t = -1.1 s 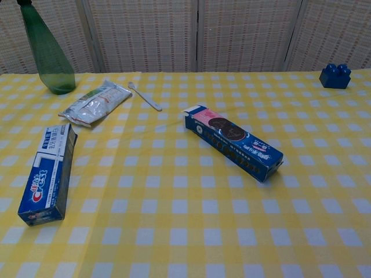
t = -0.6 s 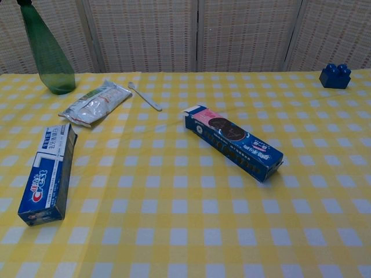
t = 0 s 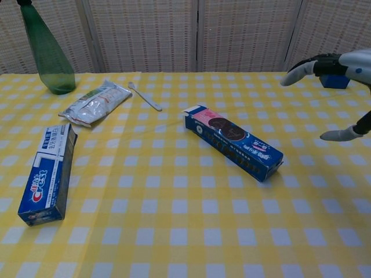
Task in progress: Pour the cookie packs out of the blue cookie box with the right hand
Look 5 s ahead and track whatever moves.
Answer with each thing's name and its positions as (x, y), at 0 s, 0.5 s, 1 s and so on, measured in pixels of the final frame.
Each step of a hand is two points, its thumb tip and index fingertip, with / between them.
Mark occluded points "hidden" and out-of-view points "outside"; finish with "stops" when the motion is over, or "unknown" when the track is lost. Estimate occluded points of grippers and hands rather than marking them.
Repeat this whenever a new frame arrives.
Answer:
blue and pink cookie box: (233, 142) (233, 142) (234, 142) (238, 138) (242, 134) (242, 134) (241, 133) (241, 124) (249, 94) (264, 62) (268, 65)
right robot hand: (321, 137)/(282, 83) (267, 162)/(230, 102) (251, 165)/(220, 107) (272, 152)/(248, 97) (288, 138)/(268, 90) (273, 145)/(257, 117) (273, 142)/(260, 119) (272, 131)/(261, 107) (281, 89)/(264, 62) (291, 60)/(274, 30) (300, 63)/(281, 32)

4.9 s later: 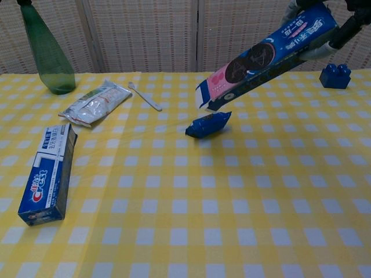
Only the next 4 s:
blue and pink cookie box: (267, 58) (269, 92) (277, 97) (274, 80) (256, 42) (240, 99) (245, 148) (248, 166) (248, 166)
small blue cookie pack: hidden hidden hidden (220, 131) (232, 138) (242, 144) stops
right robot hand: (300, 57)/(282, 25) (300, 87)/(279, 58) (307, 90)/(282, 67) (307, 74)/(283, 48) (296, 35)/(272, 3) (283, 97)/(256, 66) (293, 143)/(266, 103) (333, 153)/(306, 96) (370, 149)/(350, 90)

